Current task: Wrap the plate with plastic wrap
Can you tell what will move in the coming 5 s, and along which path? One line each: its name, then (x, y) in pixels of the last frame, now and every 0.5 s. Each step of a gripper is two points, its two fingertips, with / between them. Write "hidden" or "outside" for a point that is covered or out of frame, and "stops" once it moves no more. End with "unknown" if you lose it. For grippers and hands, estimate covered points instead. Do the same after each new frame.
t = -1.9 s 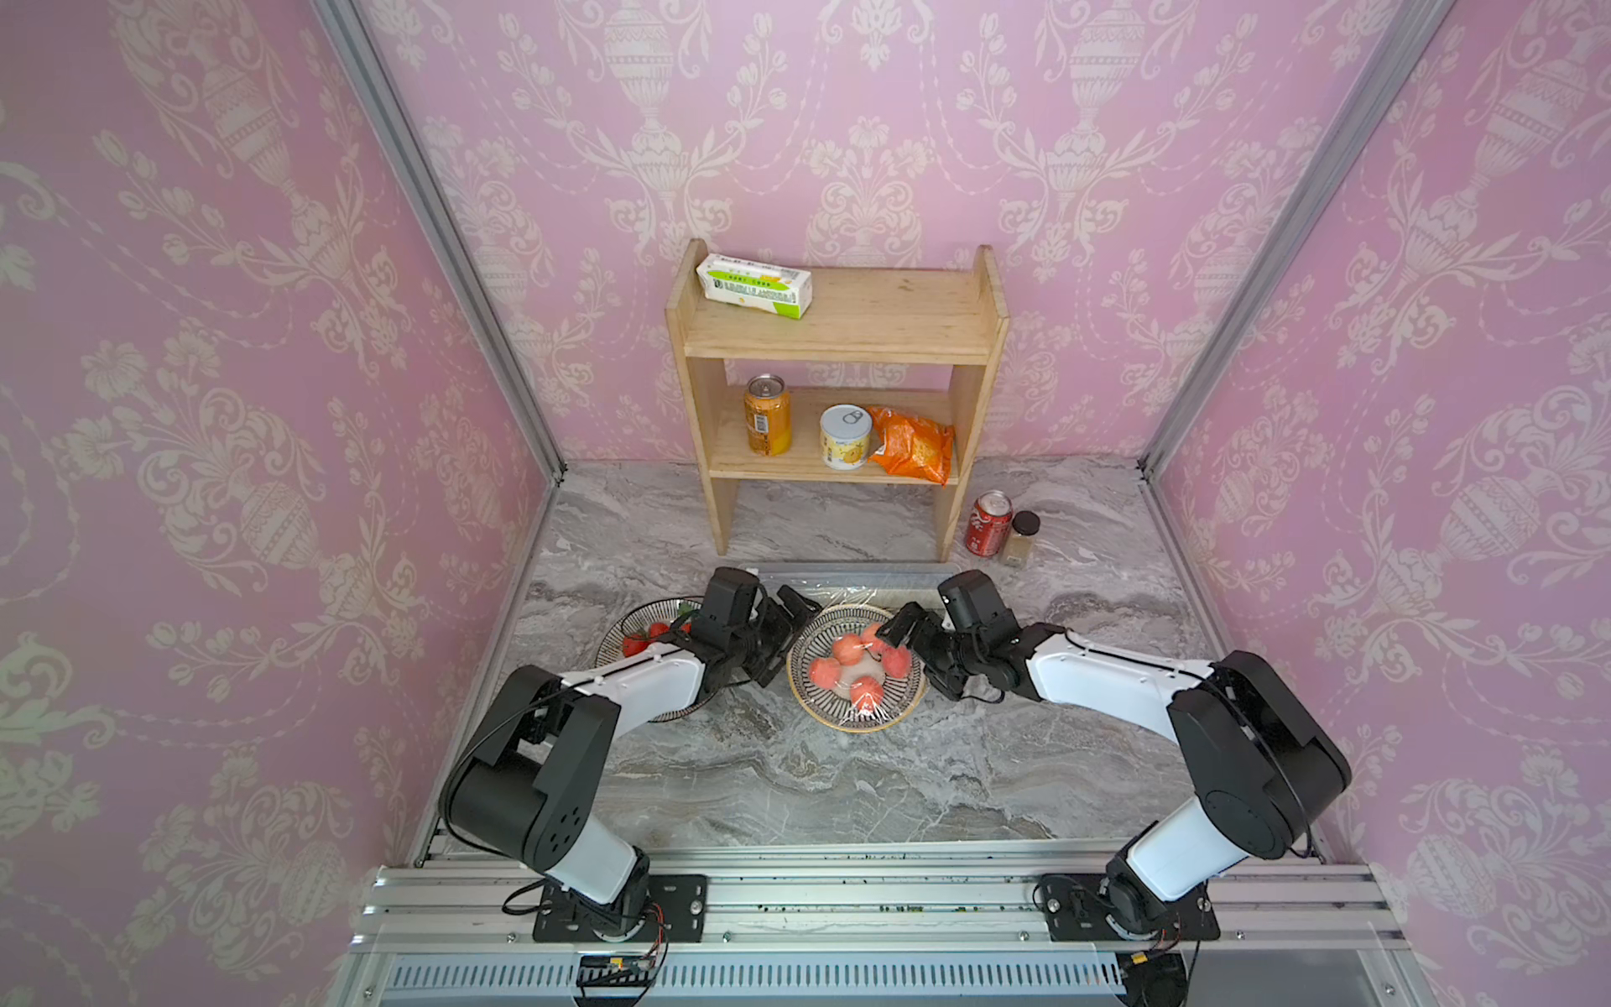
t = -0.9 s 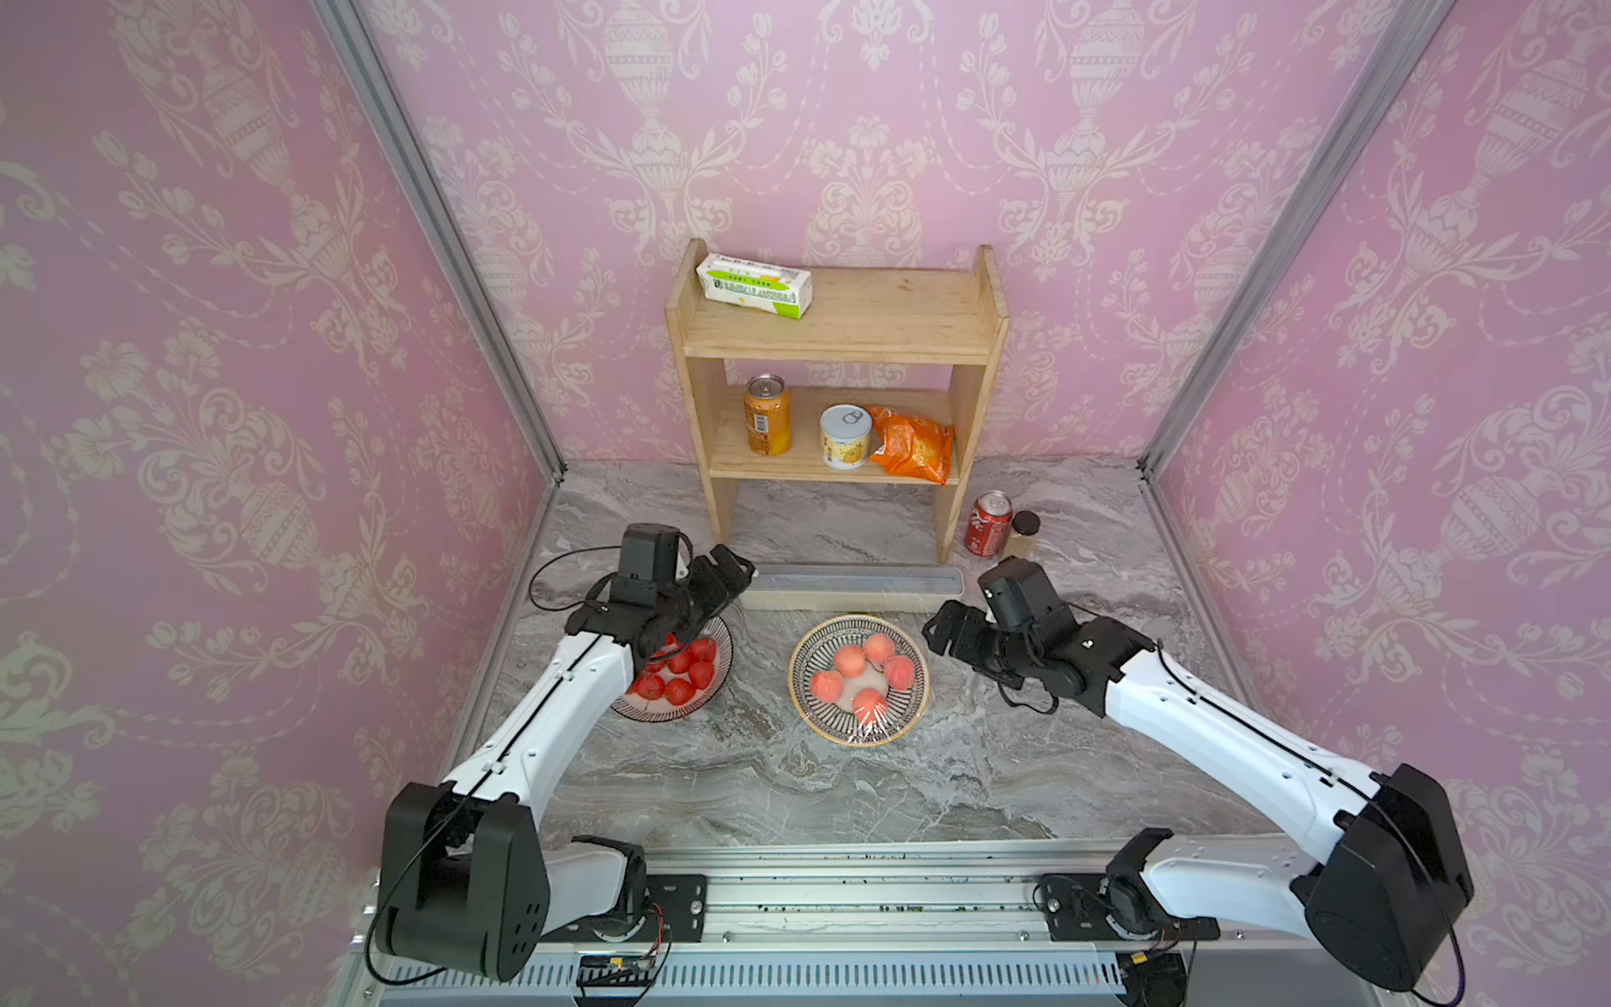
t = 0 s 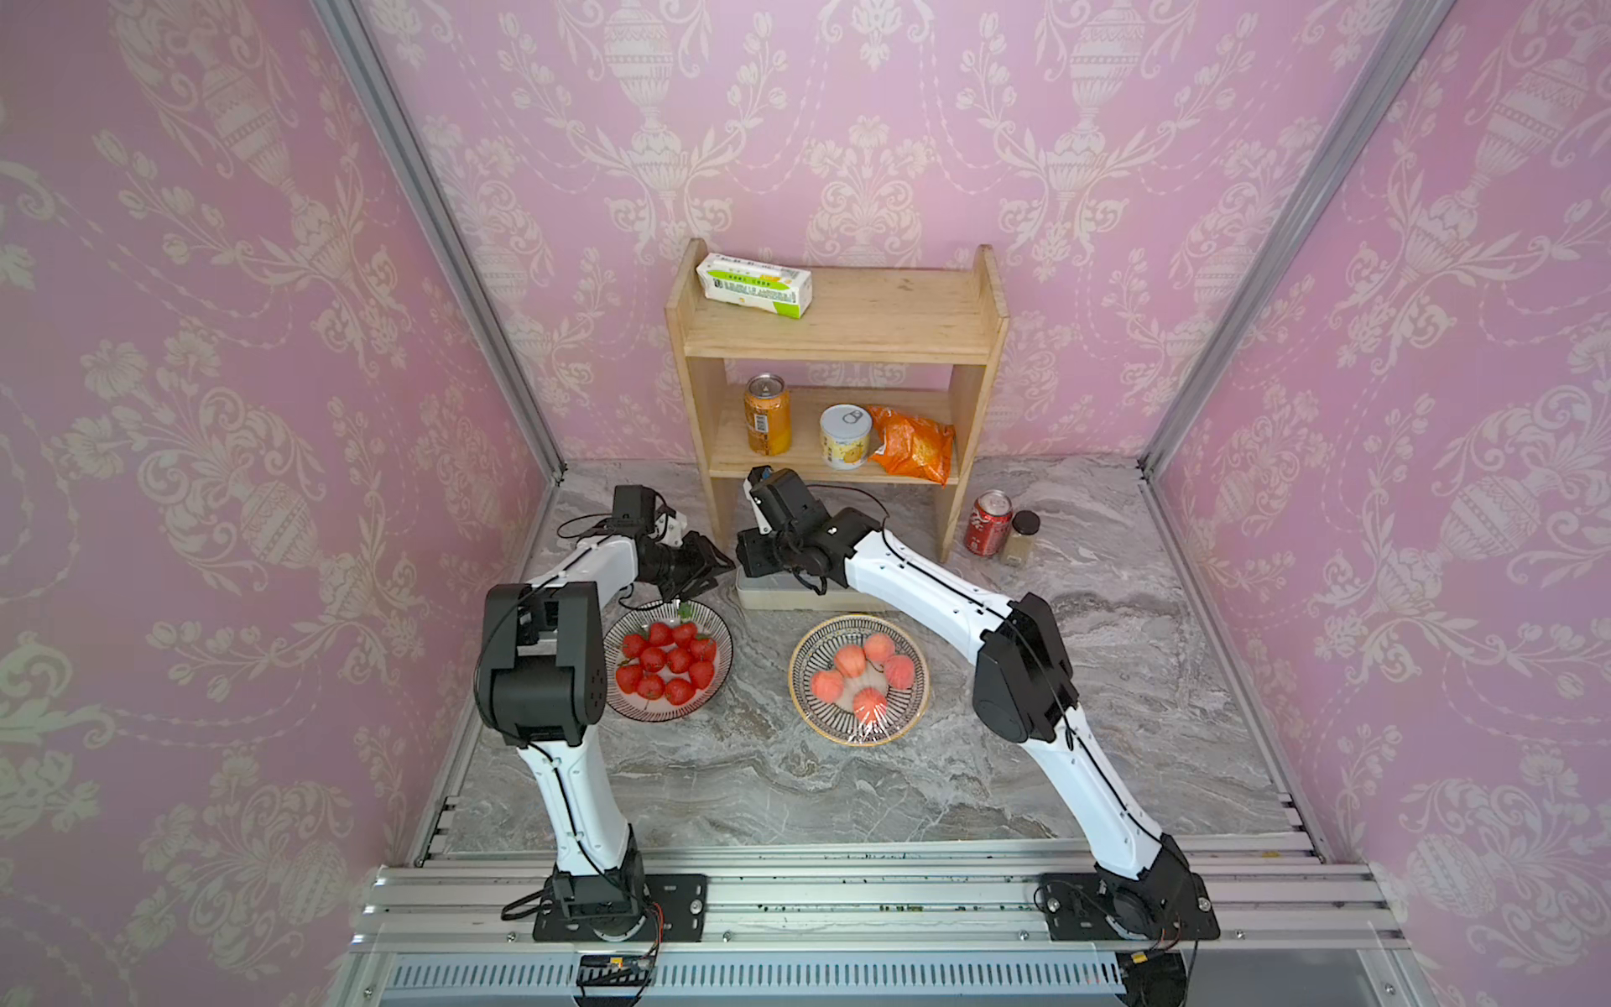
robot's left gripper: (716, 582)/(733, 566) (724, 579)/(739, 564) (725, 582)/(744, 563) (725, 585)/(742, 569) (725, 588)/(742, 573) (723, 587)/(741, 573) (723, 588)/(741, 573) (722, 587)/(741, 573) (721, 587)/(740, 574) (717, 589)/(740, 573) (683, 577)/(723, 554)
robot's right gripper: (738, 552)/(765, 545) (744, 564)/(768, 557) (747, 566)/(768, 560) (748, 566)/(770, 559) (751, 566)/(773, 558) (778, 569)/(801, 560) (828, 571)/(851, 563) (878, 571)/(902, 565) (928, 569)/(954, 564) (946, 570)/(977, 568) (944, 595)/(1001, 601)

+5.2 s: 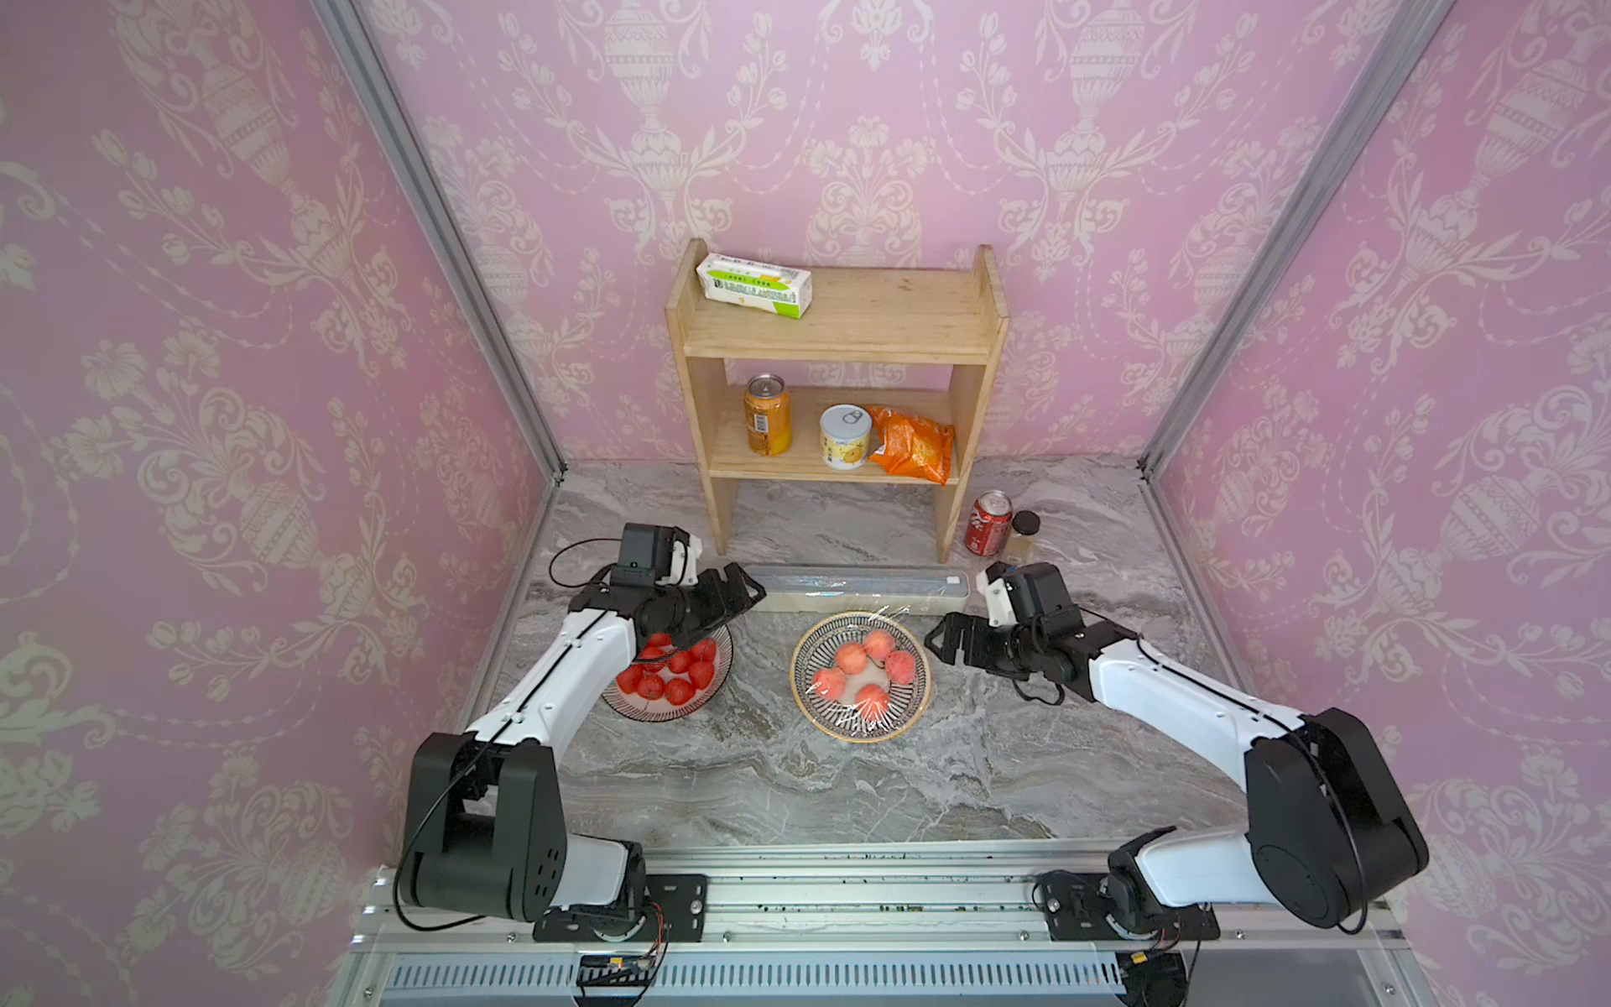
patterned plate of peaches: (861, 677) (861, 677) (866, 692) (871, 715) stops
robot's left gripper: (720, 621)/(763, 593) (785, 669)/(823, 633) (806, 682)/(845, 646) (795, 713)/(839, 678) (784, 641)/(831, 618) (798, 661)/(843, 637) (804, 678)/(845, 652) stops
robot's right gripper: (926, 640)/(975, 653) (883, 656)/(925, 675) (882, 674)/(926, 695) (903, 710)/(950, 730) (899, 653)/(944, 662) (881, 656)/(926, 660) (882, 668)/(926, 672) (918, 647)/(965, 655) (914, 631)/(959, 643) (908, 620)/(948, 626) (877, 639)/(917, 645)

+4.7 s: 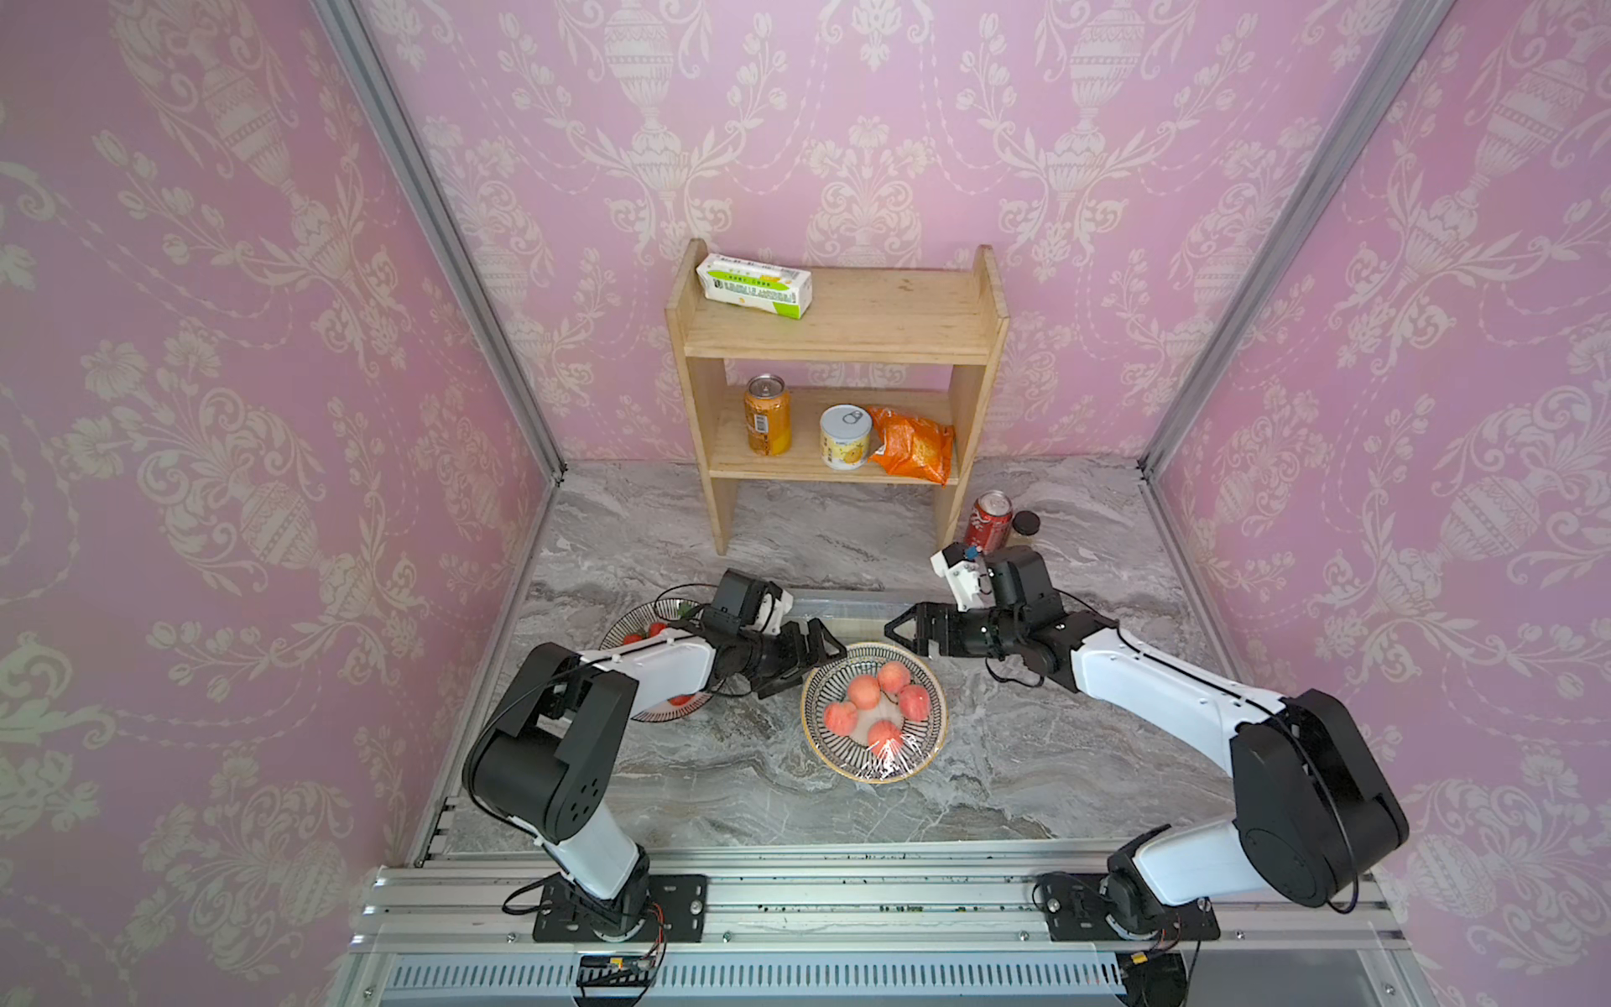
patterned plate of peaches: (873, 712) (878, 710) (881, 707) (881, 707) (874, 711) (858, 716) (848, 717) (848, 717) (839, 725) (828, 735) (828, 735)
robot's left gripper: (803, 679)/(845, 654) (803, 680)/(845, 656) (802, 681)/(845, 656) (810, 643)/(851, 621) (828, 663)/(866, 637) (803, 662)/(847, 639) (772, 656)/(818, 634) (761, 721)/(805, 691) (767, 716)/(808, 684) (754, 716)/(798, 685) (747, 745)/(788, 712)
robot's right gripper: (887, 629)/(926, 632) (878, 643)/(917, 648) (894, 649)/(935, 656) (898, 656)/(940, 662) (890, 679)/(931, 692) (874, 725)/(917, 741) (869, 652)/(913, 660) (858, 664)/(902, 669) (839, 700)/(880, 711) (841, 668)/(884, 662) (792, 669)/(830, 659)

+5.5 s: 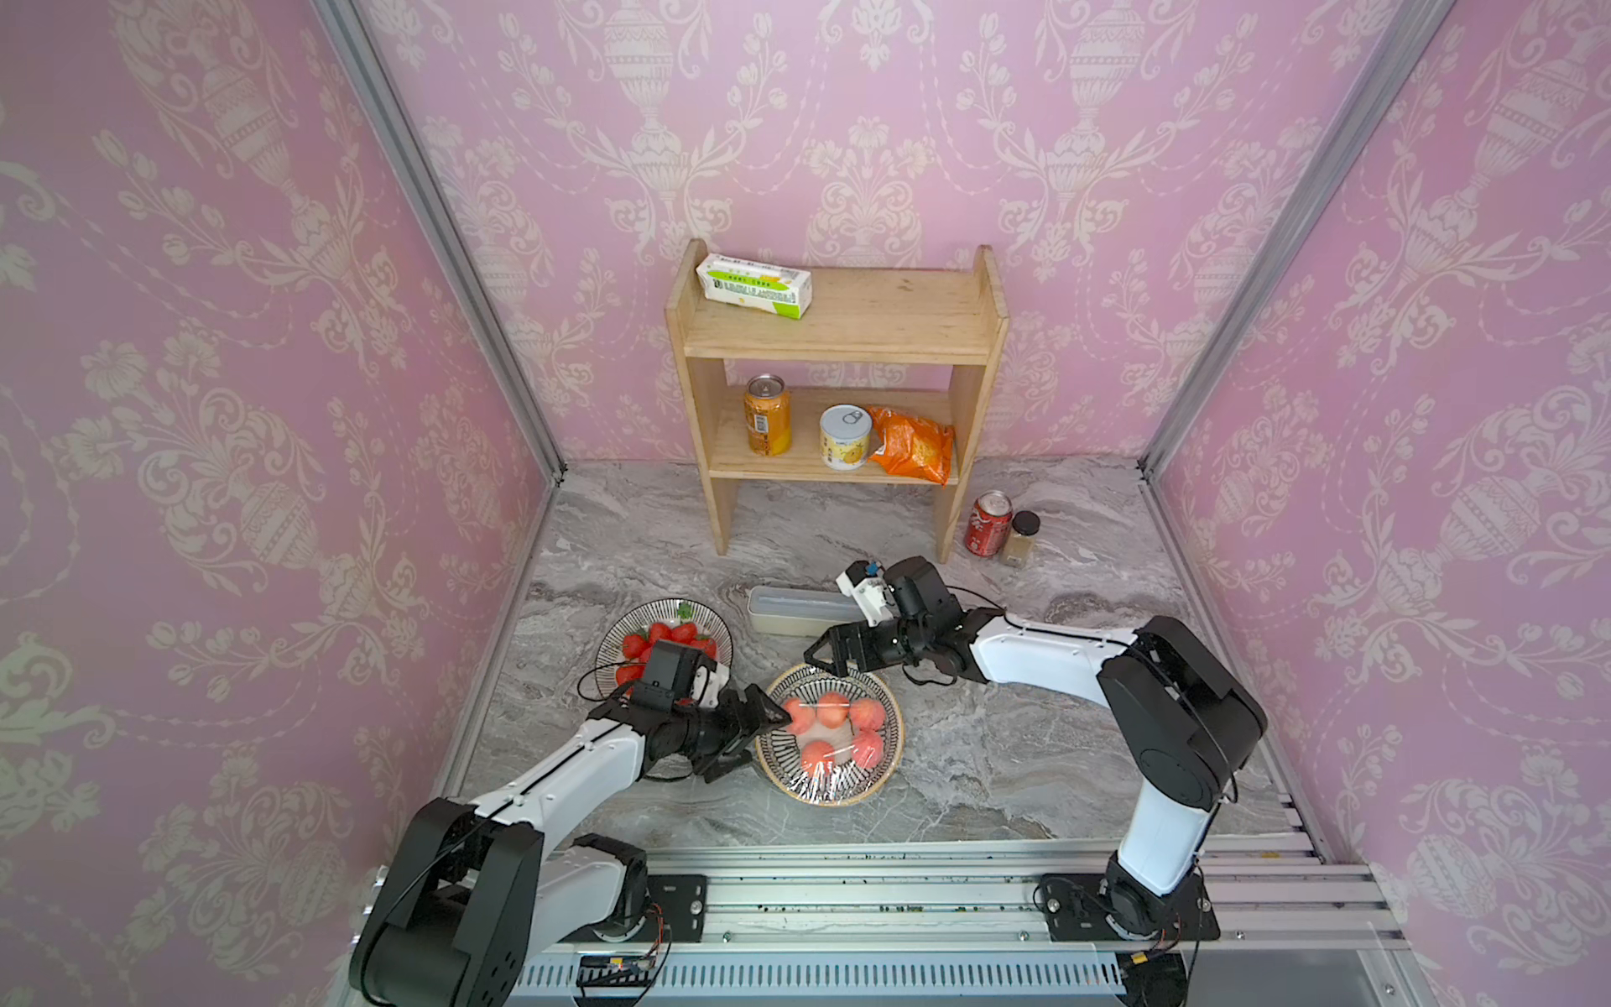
patterned plate of peaches: (828, 735) (828, 737) (829, 742) (831, 745) (831, 745) (832, 745) (836, 744) (838, 743) (842, 739) (913, 714) (1000, 683)
robot's left gripper: (752, 756)/(790, 721) (764, 757)/(794, 715) (764, 749)/(795, 705) (762, 754)/(794, 711) (763, 761)/(796, 717) (776, 757)/(806, 713) (781, 754)/(813, 711) (783, 754)/(816, 711) (784, 749)/(819, 709) (758, 719)/(803, 686) (713, 688)/(760, 653)
robot's right gripper: (805, 657)/(845, 649) (817, 682)/(857, 677) (832, 676)/(876, 673) (799, 665)/(842, 655) (813, 686)/(856, 683) (865, 669)/(905, 675) (906, 727)/(917, 730) (906, 729)/(911, 730) (907, 730)/(908, 730) (976, 722)/(977, 722) (1069, 709)/(1070, 710)

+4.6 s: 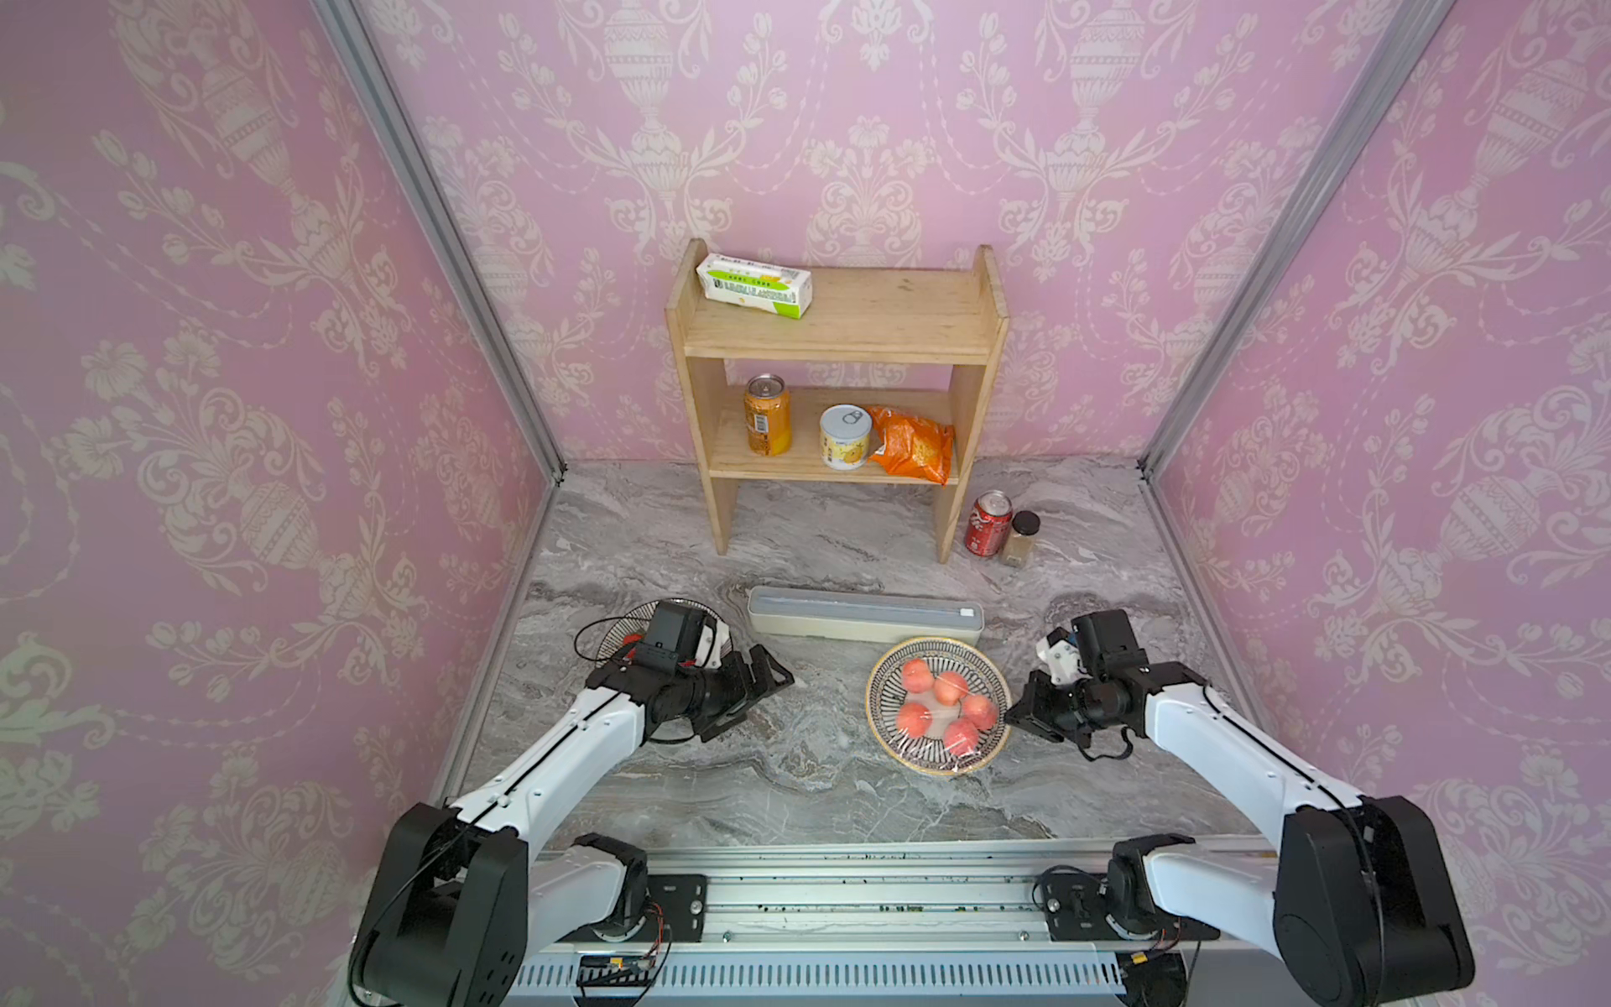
patterned plate of peaches: (939, 705) (1022, 675) (1033, 654) stops
patterned plate of strawberries: (665, 660) (665, 660) (665, 660) (665, 660) (665, 660) (666, 658) (682, 632) (688, 638) (697, 642) (708, 644) (729, 668)
robot's left gripper: (746, 714)/(792, 681) (697, 676)/(744, 640) (608, 639)/(654, 597) (558, 643)/(600, 604) (569, 664)/(599, 635) (599, 675)/(614, 661) (628, 658)/(631, 656) (633, 668)/(636, 666) (653, 677)/(656, 675) (657, 679)/(660, 676) (673, 703)/(675, 700)
robot's right gripper: (1007, 718)/(1008, 719) (1085, 706)/(1087, 708) (1093, 679)/(1105, 694) (1054, 627)/(1082, 646) (1027, 635)/(1055, 652) (1026, 633)/(1054, 651) (1024, 634)/(1052, 651) (981, 631)/(1013, 648) (835, 602)/(869, 615) (779, 576)/(814, 590) (785, 561)/(820, 575)

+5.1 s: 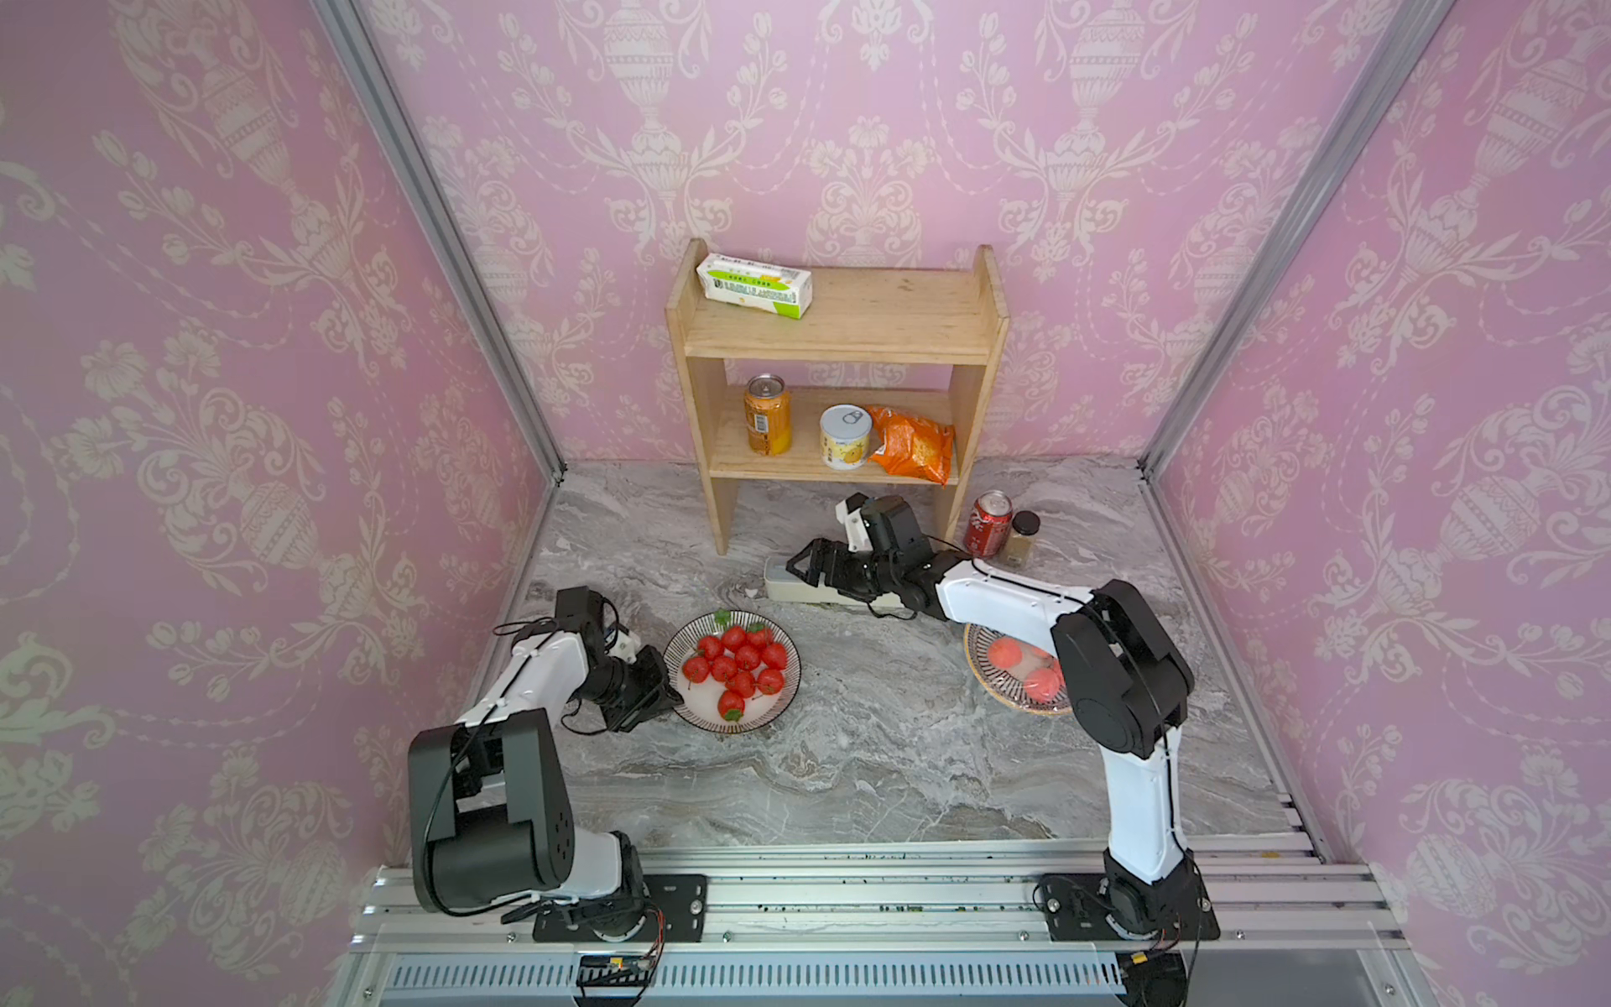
patterned plate of strawberries: (733, 672) (810, 702) (842, 694) stops
long plastic wrap dispenser: (876, 587) (876, 584) (874, 584) (873, 585) (872, 586) (871, 587) (846, 603) stops
robot's left gripper: (679, 705)/(682, 702) (752, 727)/(755, 725) (773, 718)/(802, 702) (718, 598)/(764, 574) (747, 577)/(784, 556) (760, 578)/(791, 560) (729, 607)/(768, 586) (713, 579)/(754, 558) (738, 582)/(775, 565) (743, 589)/(777, 573) (756, 590)/(788, 576)
robot's right gripper: (789, 564)/(825, 576) (930, 573)/(976, 585) (963, 598)/(1013, 612) (953, 565)/(1001, 579) (942, 563)/(989, 578) (933, 561)/(977, 578) (906, 580)/(951, 595) (912, 563)/(961, 573) (932, 578)/(985, 586) stops

